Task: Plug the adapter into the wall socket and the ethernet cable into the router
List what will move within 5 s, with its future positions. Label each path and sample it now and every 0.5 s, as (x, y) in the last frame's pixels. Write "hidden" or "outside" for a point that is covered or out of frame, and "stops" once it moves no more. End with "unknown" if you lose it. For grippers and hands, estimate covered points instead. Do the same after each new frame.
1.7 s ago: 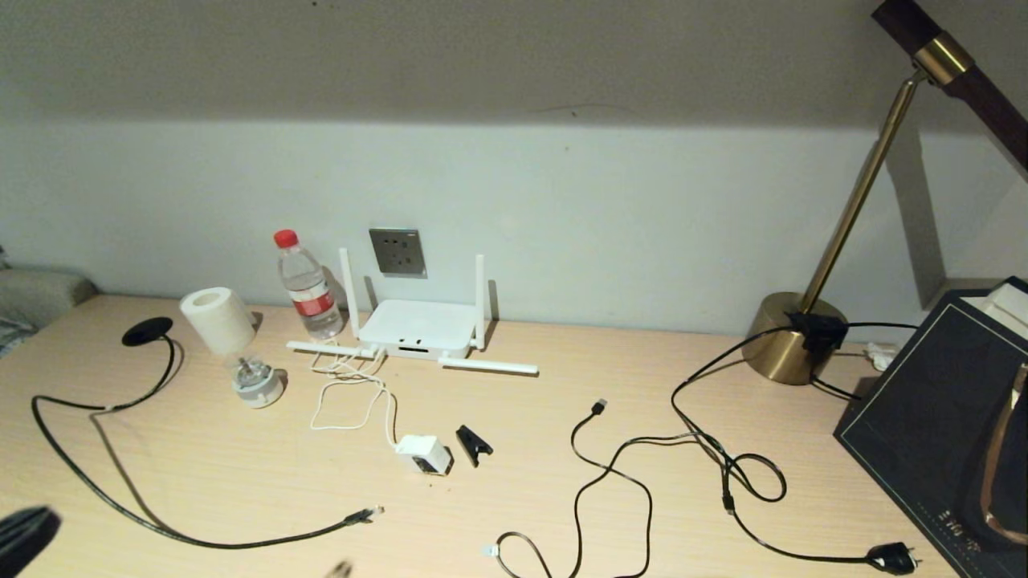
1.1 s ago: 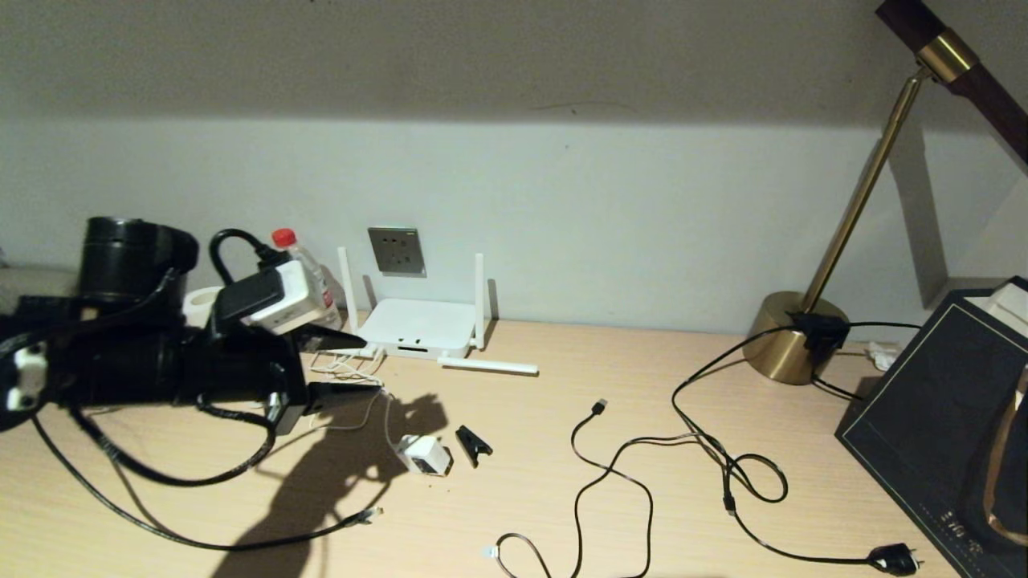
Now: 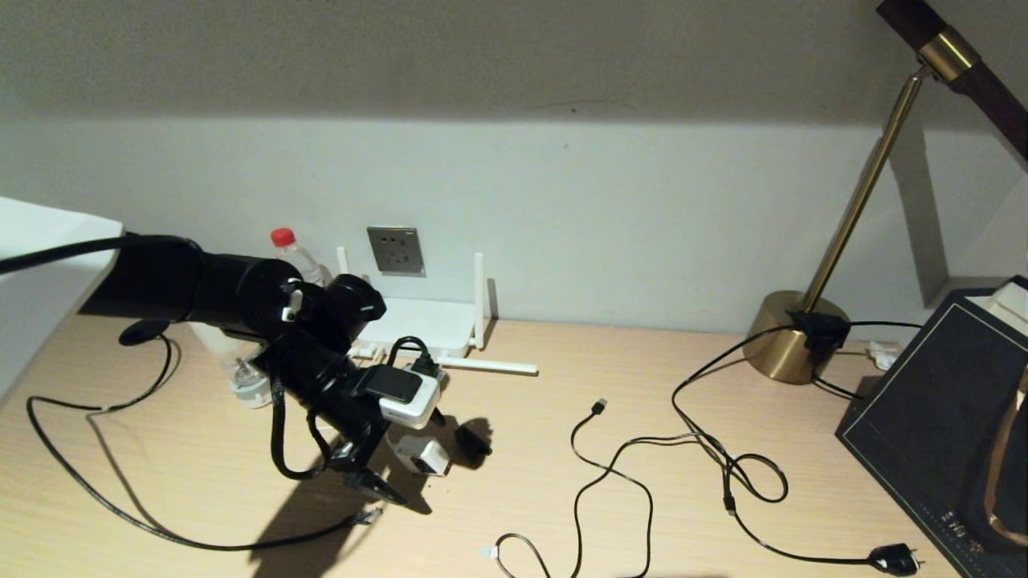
white power adapter: (424, 454) (424, 454) (424, 454) (424, 454) (425, 454) (422, 451) (392, 442) (333, 380) (312, 336) (328, 317) (354, 298)
robot's left gripper: (400, 442) (403, 448) (403, 443) (406, 447) (409, 445) (406, 444) (372, 439) (312, 368) (283, 328) (304, 316) (346, 292)

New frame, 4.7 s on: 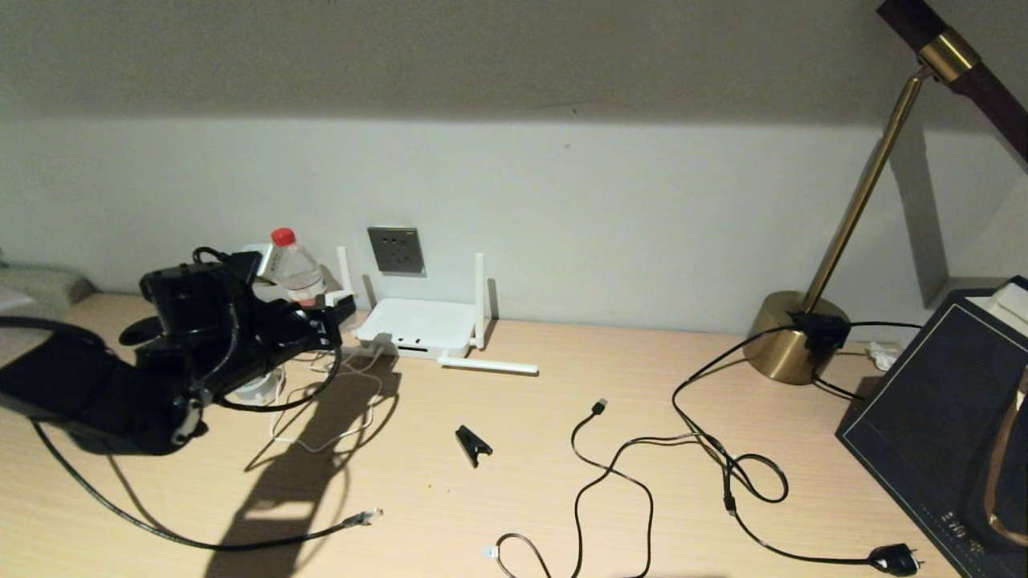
white power adapter: (336, 310) (363, 292) (369, 284) (372, 276) (374, 270) (376, 267) (379, 264) stops
robot's left gripper: (318, 309) (353, 289) (361, 286) (362, 275) (365, 270) (367, 265) stops

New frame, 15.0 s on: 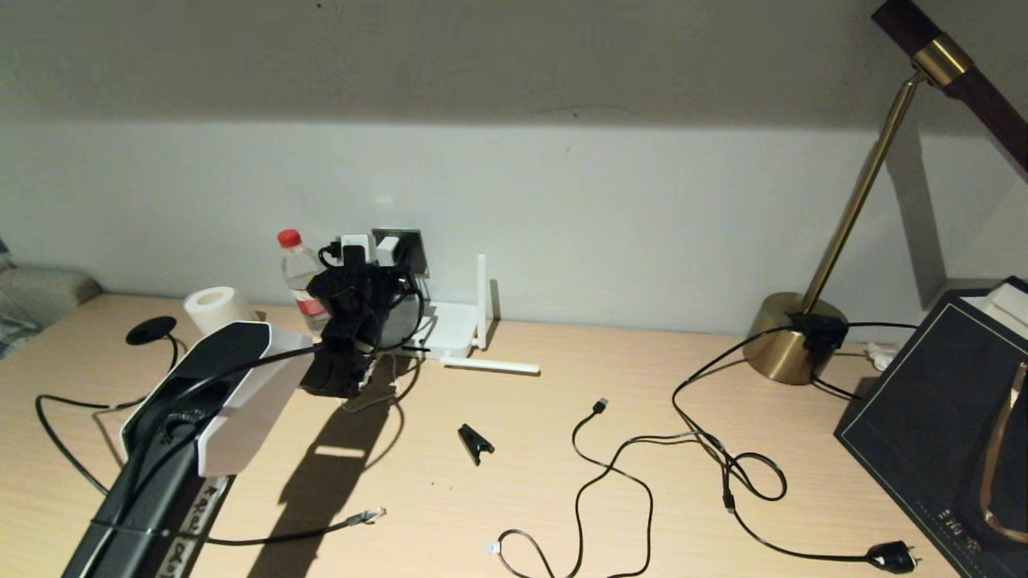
robot's left gripper: (383, 257) (381, 256) (374, 272) (337, 254) (273, 253) (256, 511) (277, 502) (295, 499) (323, 497) stops

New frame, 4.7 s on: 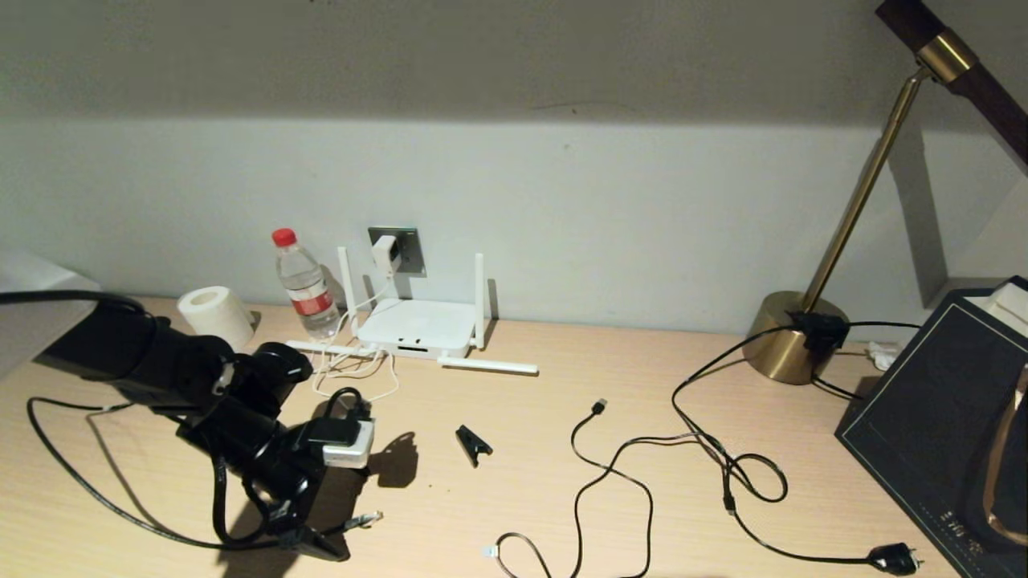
black ethernet cable: (157, 478) (161, 470) (166, 458) (182, 421) (197, 385) (220, 364) (251, 360) (282, 356) (315, 353) (342, 350) (344, 349)
robot's left gripper: (326, 499) (326, 504) (319, 509) (310, 480) (349, 357) (365, 314) (409, 299) (436, 293) (477, 295) (505, 301) (506, 298)
robot's right gripper: outside outside outside outside outside (898, 540) (1019, 468) (736, 303) (650, 326) (621, 319) (590, 318)

